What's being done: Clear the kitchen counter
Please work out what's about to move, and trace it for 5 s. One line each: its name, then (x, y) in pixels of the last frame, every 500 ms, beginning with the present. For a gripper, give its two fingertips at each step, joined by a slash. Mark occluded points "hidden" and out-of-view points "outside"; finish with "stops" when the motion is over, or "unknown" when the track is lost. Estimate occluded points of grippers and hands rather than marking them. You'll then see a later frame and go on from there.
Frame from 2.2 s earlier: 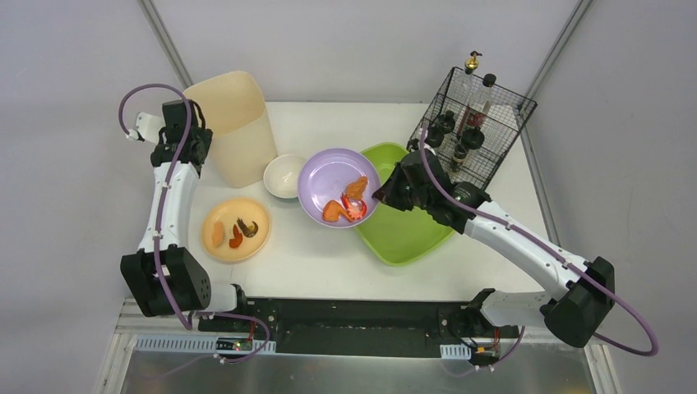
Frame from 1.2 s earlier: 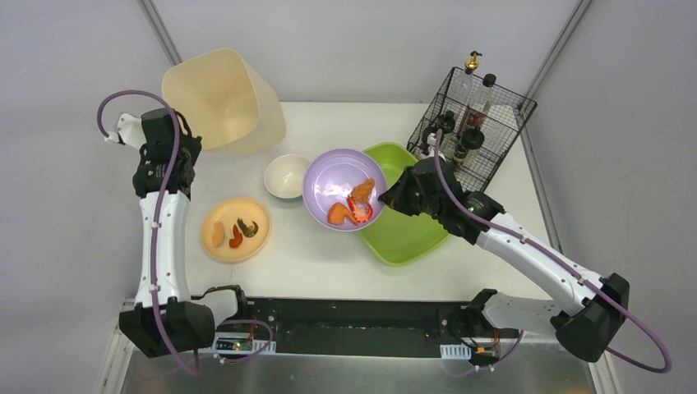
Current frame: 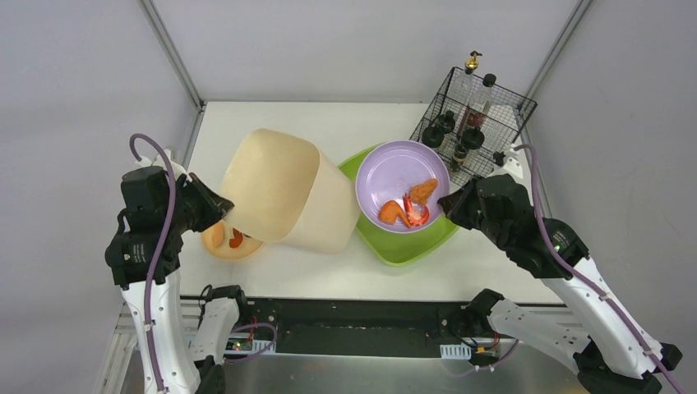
beige bin: (290, 192) (292, 223) (305, 224) (316, 224) stops
purple plate: (402, 186) (404, 183) (376, 161) (344, 159) (324, 179) (318, 193) (319, 199) (318, 193) (331, 171) (354, 143) (403, 122)
fried chicken wing: (393, 212) (394, 210) (371, 191) (345, 190) (329, 209) (324, 221) (323, 227) (315, 247) (309, 256) stops
fried chicken drumstick: (423, 190) (425, 187) (399, 165) (366, 159) (343, 175) (331, 192) (323, 206) hidden hidden hidden hidden
red and white shrimp: (416, 212) (418, 210) (394, 188) (364, 183) (345, 198) (339, 212) (338, 222) (333, 243) (329, 251) stops
robot's left gripper: (232, 201)/(232, 201) (238, 221)/(239, 221) (251, 213)/(252, 213) (267, 203)/(267, 203) stops
robot's right gripper: (442, 200)/(442, 200) (444, 197)/(444, 197) (420, 172)/(420, 172) (386, 158)/(386, 158) (363, 174)/(363, 174) (360, 181)/(360, 181) (360, 182)/(360, 182) (360, 181)/(360, 181) (363, 177)/(363, 177) (406, 147)/(406, 147) (452, 128)/(452, 128)

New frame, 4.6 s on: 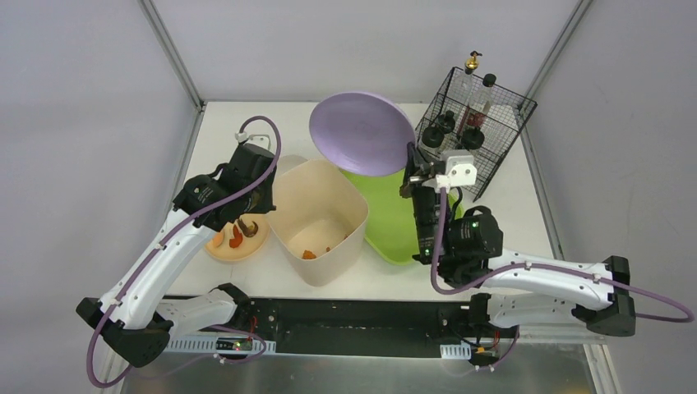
purple plate: (363, 134) (414, 119) (400, 157) (387, 173) (380, 177) stops
robot's left gripper: (265, 199)/(265, 199) (263, 200)/(264, 200) (258, 203)/(258, 203) (255, 205)/(255, 205) (256, 205)/(257, 204) (258, 203)/(258, 203) (256, 202)/(260, 202) (237, 187)/(257, 185) (209, 171)/(231, 166) (190, 188)/(209, 177) (207, 229)/(224, 212)
robot's right gripper: (412, 142)/(412, 142) (454, 132)/(454, 132) (434, 170)/(434, 170) (416, 183)/(416, 183) (407, 190)/(407, 190) (401, 184)/(414, 193) (407, 175)/(424, 185) (390, 188)/(410, 193) (385, 192)/(407, 196) (380, 197)/(402, 199) (374, 202)/(395, 203)

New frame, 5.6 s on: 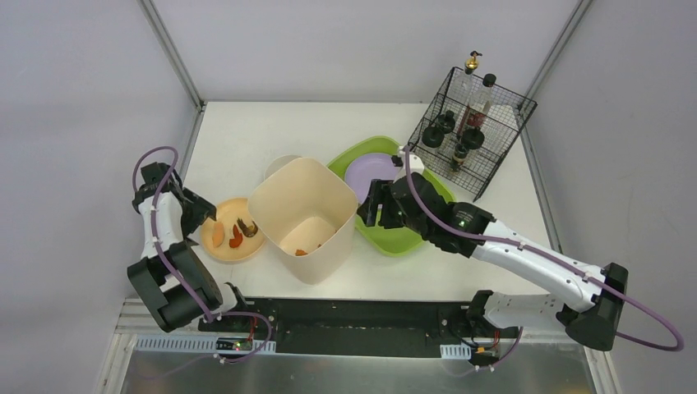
orange plate: (235, 230) (235, 230) (235, 230) (235, 230) (236, 221) (236, 209) (225, 199) (219, 183) (208, 150) (214, 135) (236, 136)
salmon slice: (218, 233) (218, 233) (218, 233) (218, 233) (221, 228) (223, 220) (218, 208) (213, 193) (204, 162) (209, 152) (224, 159)
red-brown meat piece: (235, 237) (235, 237) (235, 237) (235, 237) (240, 228) (239, 216) (234, 204) (231, 186) (224, 153) (229, 143) (247, 156)
dark brown shrimp: (248, 229) (248, 229) (248, 229) (248, 229) (247, 217) (244, 204) (236, 193) (231, 174) (221, 138) (227, 127) (247, 139)
robot's left gripper: (197, 240)/(213, 219) (198, 244)/(213, 223) (195, 244)/(208, 228) (201, 243)/(211, 230) (210, 238)/(212, 235) (212, 231)/(213, 231) (205, 221)/(206, 220) (202, 207)/(203, 206) (194, 178)/(194, 178) (196, 160)/(196, 160) (219, 155)/(219, 155)
robot's right gripper: (359, 210)/(381, 209) (353, 215)/(375, 213) (369, 206)/(391, 204) (375, 210)/(397, 208) (380, 207)/(403, 205) (383, 209)/(408, 206) (385, 210)/(409, 207) (382, 211)/(407, 208) (377, 211)/(402, 209) stops

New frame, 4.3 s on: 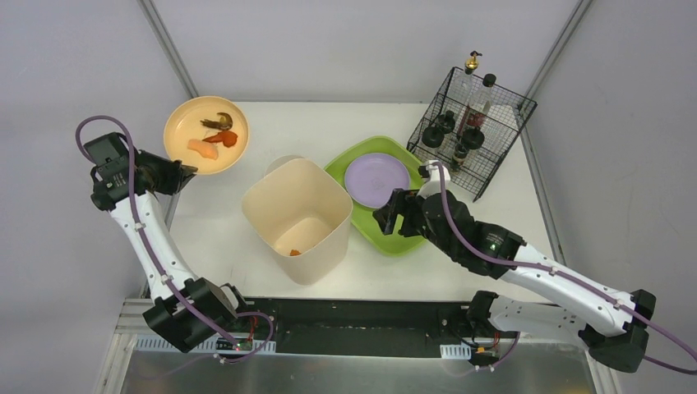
orange plate: (206, 135) (227, 136) (249, 137) (262, 149) (270, 162) (281, 166) (297, 176) (301, 182) (309, 180) (308, 179) (306, 186)
fried chicken wing: (295, 254) (295, 254) (295, 254) (295, 254) (295, 254) (295, 251) (294, 237) hidden hidden (300, 247) (300, 247)
salmon slice: (203, 149) (218, 156) (233, 163) (243, 177) (251, 188) (259, 191) (271, 199) (271, 208) hidden hidden hidden
red-brown meat piece: (222, 138) (240, 151) (257, 164) (266, 180) (271, 191) (278, 195) (290, 202) (293, 213) (300, 225) hidden hidden
dark brown shrimp: (219, 122) (239, 134) (259, 147) (271, 165) (284, 184) (293, 189) (305, 197) (312, 201) (320, 200) hidden hidden
robot's left gripper: (194, 167)/(195, 166) (211, 152)/(212, 151) (227, 161)/(227, 160) (232, 173)/(232, 172) (234, 180)/(235, 179) (241, 175)/(242, 175) (255, 177)/(256, 177) (256, 178)/(257, 178) (268, 169)/(269, 169) (262, 165)/(263, 165) (256, 169)/(256, 170)
robot's right gripper: (375, 212)/(400, 209) (373, 213)/(398, 211) (380, 214)/(404, 211) (387, 218)/(412, 216) (387, 218)/(411, 215) (387, 216)/(412, 213) (386, 213)/(412, 210) (378, 212)/(404, 207) (368, 202)/(393, 192) (353, 188)/(377, 166) (332, 184)/(352, 155)

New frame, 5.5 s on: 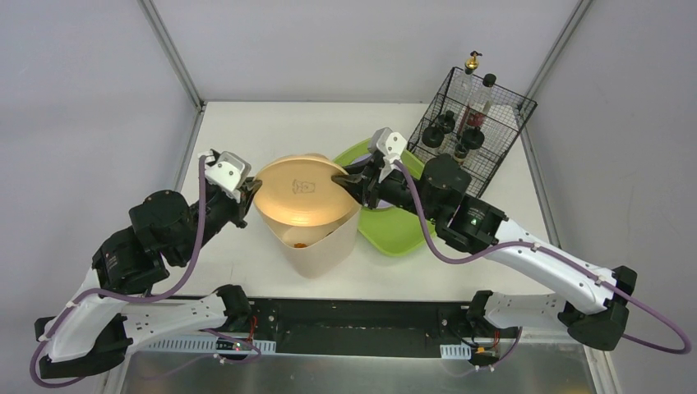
beige bin: (310, 214) (310, 214) (310, 214) (310, 214) (310, 214) (308, 212) (293, 217) (275, 219) (254, 214) (237, 205) (223, 189)
orange plate: (304, 192) (343, 166) (387, 135) (405, 140) (410, 150) (406, 167) (389, 170) (376, 173) stops
fried chicken wing: (300, 247) (300, 247) (300, 247) (300, 247) (300, 247) (300, 245) (286, 253) (270, 255) hidden hidden hidden
dark brown shrimp: hidden hidden hidden hidden hidden hidden (306, 239) (296, 235) (275, 228) hidden hidden
robot's left gripper: (260, 179)/(261, 179) (243, 167)/(271, 185) (240, 176)/(273, 189) (242, 186)/(276, 188) (243, 192)/(273, 188) (260, 193)/(262, 193) (243, 206)/(243, 206) (219, 212)/(219, 212) (197, 213)/(198, 212) (183, 212)/(184, 212) (168, 195)/(169, 195)
robot's right gripper: (333, 175)/(336, 170) (352, 162)/(353, 161) (422, 136)/(424, 135) (437, 148)/(439, 148) (439, 156)/(440, 156) (432, 177)/(434, 178) (410, 178)/(411, 178) (394, 179)/(396, 180) (390, 177)/(405, 188) (399, 187)/(417, 195) (407, 199)/(426, 205)

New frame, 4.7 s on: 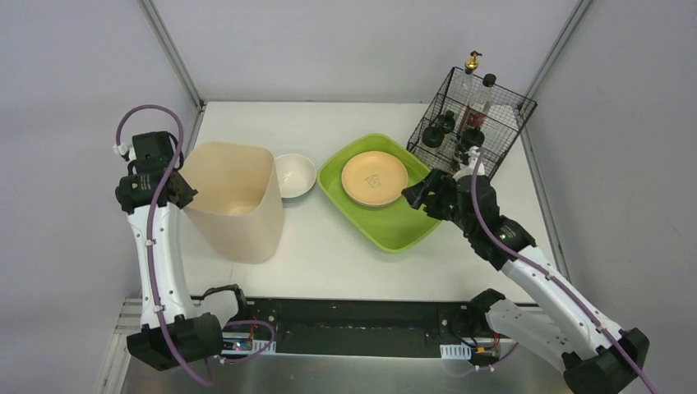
beige bin: (233, 200) (216, 182) (209, 160) (211, 146) (211, 144) stops
robot's left gripper: (179, 203)/(179, 203) (163, 192)/(163, 192) (160, 172)/(160, 172) (169, 157)/(189, 141) (151, 160)/(180, 133) (208, 184)/(236, 161) (254, 206)/(284, 191) (263, 204)/(287, 185) (273, 203)/(289, 185) (279, 197)/(284, 191) (277, 199)/(277, 198)
robot's right gripper: (404, 191)/(423, 197) (406, 201)/(425, 207) (408, 209)/(426, 214) (405, 211)/(423, 216) (405, 211)/(424, 216) (405, 214)/(426, 219) stops

